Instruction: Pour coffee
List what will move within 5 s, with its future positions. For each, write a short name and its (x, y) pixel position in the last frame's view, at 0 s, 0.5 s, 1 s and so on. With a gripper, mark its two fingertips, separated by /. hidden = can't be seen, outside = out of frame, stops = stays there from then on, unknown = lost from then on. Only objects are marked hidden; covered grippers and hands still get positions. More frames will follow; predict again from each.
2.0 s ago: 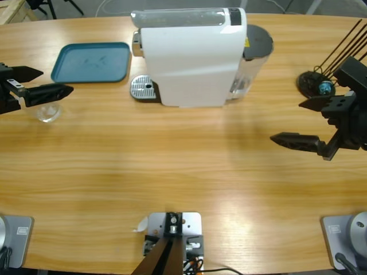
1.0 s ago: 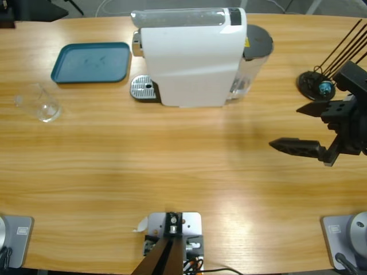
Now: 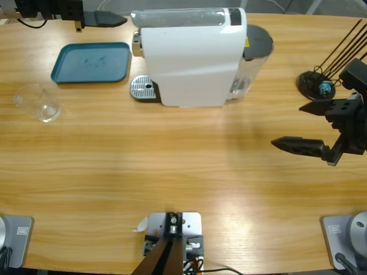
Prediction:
silver coffee machine lever: (178, 18) (178, 18) (178, 18) (179, 17) (208, 9) (218, 7) stops
left gripper: (127, 20)/(116, 16) (132, 23)/(122, 18) (143, 20)/(134, 16) (141, 16)/(137, 10) outside outside (30, 57)/(14, 52) (30, 63)/(14, 58) (29, 71)/(12, 66) (29, 78)/(11, 74) (29, 77)/(11, 73)
right gripper: (271, 142)/(298, 109) (271, 141)/(298, 109) (271, 141)/(298, 109) (271, 141)/(298, 109) (271, 141)/(298, 109) (276, 133)/(307, 103) (330, 88)/(353, 70) (336, 81)/(353, 67) (327, 87)/(338, 74) (319, 92)/(324, 80) (320, 93)/(324, 81)

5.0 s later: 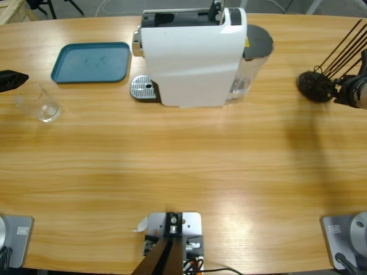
blue coffee capsule: hidden hidden hidden hidden hidden hidden hidden (234, 39) (168, 24) (156, 2) (159, 13)
right gripper: (320, 93)/(324, 81) (319, 92)/(323, 82) (319, 91)/(322, 83) (320, 89)/(323, 82) outside outside outside (228, 56)/(234, 24) (172, 38)/(172, 12) (161, 8)/(159, 0) (162, 23)/(162, 5)

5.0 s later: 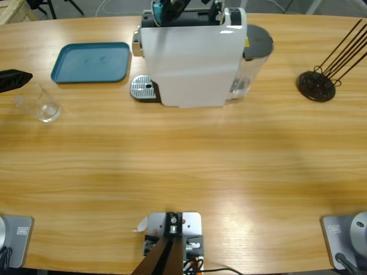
silver coffee machine lever: (218, 7) (218, 7) (218, 7) (218, 7) (218, 7) (218, 7) (218, 7) (216, 7) (205, 6) (181, 9) (177, 14)
right gripper: (162, 23)/(162, 5) (159, 22)/(158, 2) (160, 29)/(160, 5) (159, 42)/(163, 1) outside outside outside outside outside (158, 9)/(158, 0) (154, 16)/(153, 5)

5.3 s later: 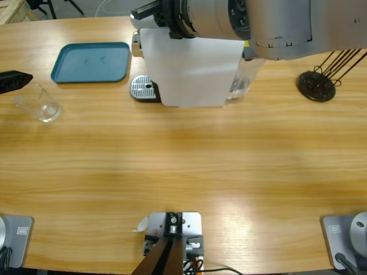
clear glass cup: (38, 103) (38, 103) (38, 103) (38, 103) (41, 102) (47, 99) (53, 97) (84, 92) (109, 85) (120, 77) (130, 74)
left gripper: (33, 76)/(15, 72) (28, 71)/(9, 66) (25, 78)/(2, 68) (33, 85)/(2, 71) (45, 87)/(12, 74) (56, 88)/(27, 77) (67, 89)/(43, 81) (100, 90)/(80, 77) (125, 86)/(108, 70) (136, 79)/(121, 63) (145, 77)/(131, 61)
right gripper: (152, 22)/(150, 9) (197, 62)/(216, 30) (253, 105)/(286, 65) (280, 127)/(316, 90) (282, 130)/(318, 95) (285, 129)/(321, 95) (287, 129)/(324, 96) (296, 126)/(333, 94) (304, 123)/(341, 92) (310, 121)/(347, 91) (313, 119)/(351, 90)

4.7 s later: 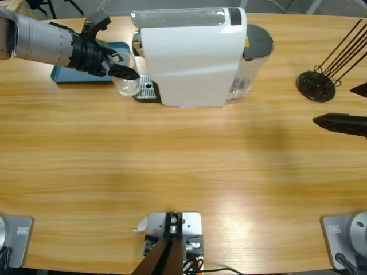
clear glass cup: (124, 73) (134, 75) stops
left gripper: (140, 77)/(126, 60) (148, 78)/(135, 61) (146, 78)/(130, 58) (128, 78)/(106, 59) (90, 87)/(64, 71) (65, 98)/(35, 80) (60, 95)/(28, 77) stops
right gripper: (313, 120)/(350, 90) (314, 119)/(352, 89) (314, 119)/(351, 90) (314, 119)/(351, 90) (309, 80)/(342, 55) (302, 21)/(327, 3) outside (236, 3)/(239, 1) (233, 7)/(237, 2) (229, 8)/(234, 2) outside

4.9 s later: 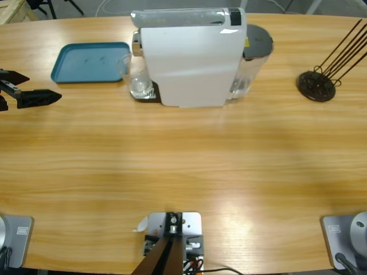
left gripper: (62, 96)/(30, 78) (62, 96)/(30, 78) (64, 92)/(32, 75) (69, 88)/(38, 66) (76, 94)/(42, 73) (76, 93)/(42, 73) (76, 92)/(42, 72) (76, 92)/(42, 72) (78, 92)/(44, 73) (79, 93)/(45, 74) (87, 92)/(54, 73)
right gripper: outside (232, 2)/(236, 0) (261, 32)/(281, 9) (296, 97)/(329, 61) (295, 128)/(326, 92) (290, 130)/(320, 94) (286, 131)/(315, 97) (283, 132)/(312, 98) stops

